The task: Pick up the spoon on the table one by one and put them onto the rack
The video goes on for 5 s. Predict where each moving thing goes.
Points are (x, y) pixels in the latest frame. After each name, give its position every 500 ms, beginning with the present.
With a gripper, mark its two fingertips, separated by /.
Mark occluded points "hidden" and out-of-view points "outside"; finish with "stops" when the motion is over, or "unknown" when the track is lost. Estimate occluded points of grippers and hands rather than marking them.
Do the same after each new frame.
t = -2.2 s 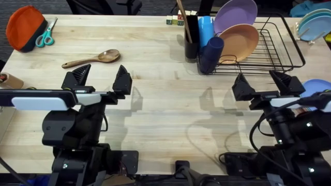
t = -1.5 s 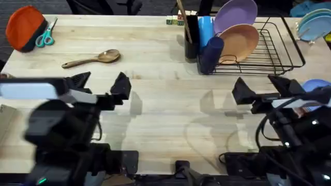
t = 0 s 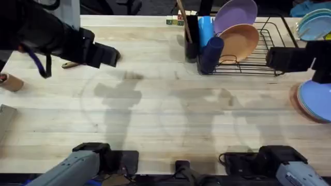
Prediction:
robot's left gripper: (73, 49)/(107, 58) (47, 35)/(82, 49) (43, 33)/(77, 48) (53, 31)/(79, 50) (73, 36)/(91, 54) (77, 44)/(92, 60) (86, 51)/(99, 65) (87, 54)/(100, 67) (86, 57)/(100, 67) (89, 59)/(99, 66) (96, 62)/(97, 63)
robot's right gripper: (272, 51)/(309, 50) (272, 51)/(309, 50) (272, 51)/(309, 50) (272, 51)/(309, 50) (272, 50)/(310, 50) (269, 51)/(305, 50) (265, 52)/(300, 51) stops

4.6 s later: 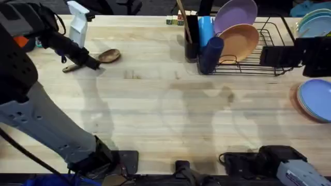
wooden spoon: (94, 61) (94, 62) (95, 63) (97, 65) (111, 54) (135, 34) (159, 14) (175, 8) (189, 9) (209, 11) (219, 17)
robot's left gripper: (92, 60)/(99, 66) (96, 61)/(97, 62) (96, 62)/(97, 62) (97, 62)/(97, 62) (95, 57)/(95, 57) (120, 28)/(120, 28) (156, 15)/(156, 15) outside outside (225, 2)/(226, 2) (219, 19)/(219, 19)
robot's right gripper: (265, 51)/(300, 51) (265, 51)/(300, 52) (265, 51)/(300, 52) (266, 50)/(301, 51) (267, 44)/(303, 45) (269, 40)/(305, 40) (269, 40)/(305, 40) (269, 40)/(305, 40) (269, 40)/(305, 40) (269, 40)/(305, 39) (269, 38)/(306, 37)

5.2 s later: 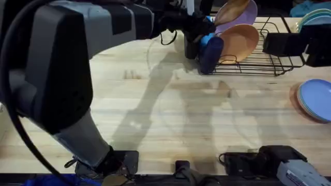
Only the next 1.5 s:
wooden spoon: (222, 19) (214, 19) (206, 19) (198, 20)
robot's left gripper: (216, 26)/(216, 26) (205, 32)/(208, 34) (198, 30)/(213, 40) (192, 15)/(209, 26)

